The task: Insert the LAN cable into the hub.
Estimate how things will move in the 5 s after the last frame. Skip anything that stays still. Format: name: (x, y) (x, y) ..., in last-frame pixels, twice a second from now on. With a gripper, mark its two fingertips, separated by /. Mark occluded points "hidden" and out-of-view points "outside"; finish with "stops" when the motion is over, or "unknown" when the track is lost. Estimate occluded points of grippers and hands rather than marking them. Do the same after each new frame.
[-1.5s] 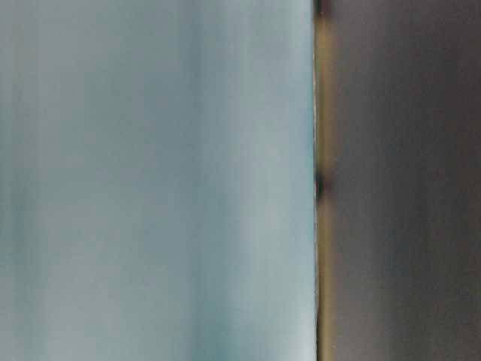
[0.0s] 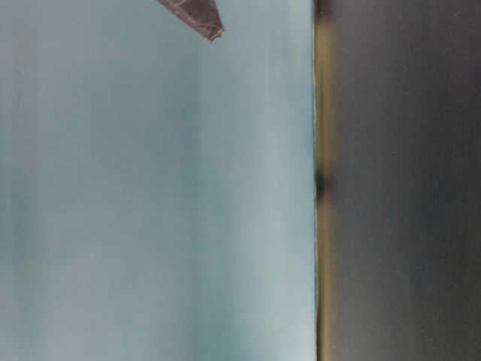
gray USB hub: hidden hidden hidden hidden (459, 290) (421, 299) (419, 298) (437, 308) (433, 302) (431, 301) (438, 290)
blue LAN cable: hidden hidden hidden hidden hidden hidden hidden hidden (456, 150) (452, 159) (462, 166)
left gripper: outside (440, 340)/(453, 349) (479, 347)/(479, 358) (479, 335)/(479, 350) (434, 320)/(475, 331) (402, 332)/(434, 346) (401, 331)/(434, 345) (414, 338)/(444, 351) (410, 332)/(441, 345) (410, 332)/(441, 345) (417, 321)/(451, 335)
right gripper: (210, 40)/(223, 32) (207, 41)/(219, 32) (213, 37)/(225, 26) (216, 35)/(228, 25) (336, 55)/(350, 33) (475, 115)/(479, 95) (479, 137)/(479, 109) (475, 134)/(479, 122) (455, 180)/(475, 172) (450, 192)/(471, 184) (463, 193)/(479, 187)

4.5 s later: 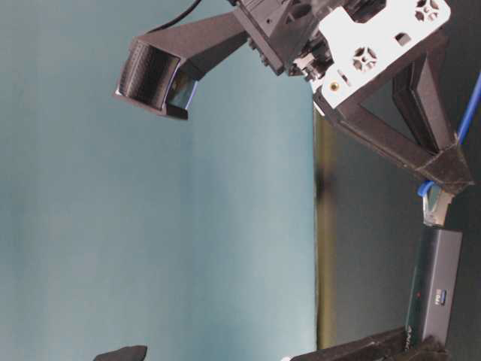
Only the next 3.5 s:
gray USB hub: (431, 301) (438, 290) (450, 275) (458, 279) (465, 287) (474, 291) (477, 293) (464, 271)
blue LAN cable: (452, 159) (462, 166) (467, 181) (470, 190) (473, 196) (475, 204) hidden (471, 175)
left gripper: (410, 332)/(441, 345) (416, 321)/(451, 335) (424, 306)/(461, 320) (432, 309)/(468, 322) (441, 317)/(475, 329) (452, 321)/(479, 333) (467, 322)/(479, 340) (443, 296)/(477, 308)
right gripper: (450, 192)/(470, 184) (463, 193)/(479, 187) (473, 181)/(479, 176) (476, 175)/(479, 164) (476, 171)/(479, 152) (472, 134)/(479, 111) (447, 114)/(479, 105) (446, 113)/(479, 105)

